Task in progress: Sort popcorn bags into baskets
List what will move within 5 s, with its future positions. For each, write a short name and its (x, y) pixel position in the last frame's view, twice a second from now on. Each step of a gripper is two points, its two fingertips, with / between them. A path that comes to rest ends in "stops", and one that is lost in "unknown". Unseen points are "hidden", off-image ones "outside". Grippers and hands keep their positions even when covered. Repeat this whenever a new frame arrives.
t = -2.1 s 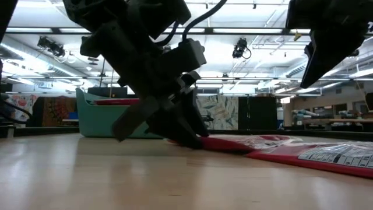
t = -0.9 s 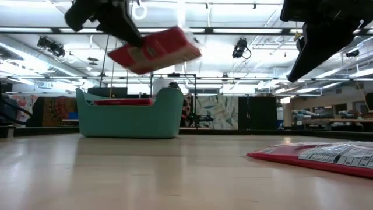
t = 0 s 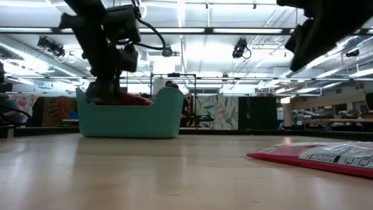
red popcorn bag: (331, 157) (331, 157) (255, 156) (206, 147) (205, 146) (205, 146) (206, 146) (164, 145) (123, 145) (98, 145) (98, 145)
robot's left gripper: (118, 95)/(118, 96) (128, 81)/(127, 88) (126, 69)/(120, 68) (136, 72)/(127, 72) (162, 94)/(155, 95) (198, 122)/(191, 131) (185, 150)/(173, 162) (162, 129)/(162, 129) (153, 69)/(153, 70) (132, 88)/(125, 88) (82, 108)/(65, 111)
robot's right gripper: (300, 61)/(292, 69) outside (259, 142)/(251, 142) (189, 106)/(191, 107) (238, 69)/(238, 69) (248, 65)/(250, 65) (247, 61)/(248, 62) (247, 60)/(248, 61) (248, 60)/(249, 61) (248, 59)/(248, 61) (227, 76)/(226, 79)

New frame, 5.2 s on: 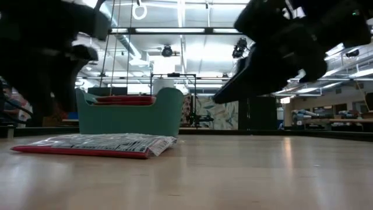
red popcorn bag: (98, 145) (100, 145) (99, 141) (116, 106) (133, 67) (126, 66) (124, 86) (124, 94) stops
robot's left gripper: (69, 113)/(51, 117) (59, 143)/(42, 152) (65, 144)/(48, 153) (58, 109)/(42, 116) (55, 66)/(42, 72) (73, 39)/(65, 38) (69, 21)/(63, 17) (69, 10)/(64, 7) (64, 7)/(59, 4) (70, 9)/(66, 6) (70, 6)/(66, 3)
robot's right gripper: (216, 99)/(214, 99) (193, 145)/(186, 130) (160, 143)/(153, 125) (159, 129)/(159, 128) (168, 59)/(168, 59) (150, 66)/(150, 66) (141, 88)/(141, 87) (163, 82)/(162, 78) (178, 62)/(178, 61) (193, 74)/(194, 73) (209, 65)/(211, 67)

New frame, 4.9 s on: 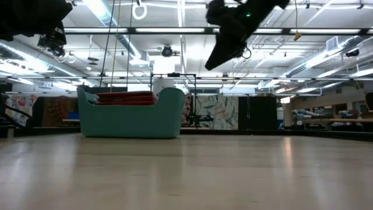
robot's left gripper: (70, 6)/(66, 3) (66, 6)/(62, 4) (69, 9)/(64, 5) (68, 24)/(63, 21) stops
robot's right gripper: (206, 68)/(207, 69) (228, 56)/(229, 61) (247, 50)/(247, 57) (263, 57)/(262, 65) (266, 70)/(267, 77) stops

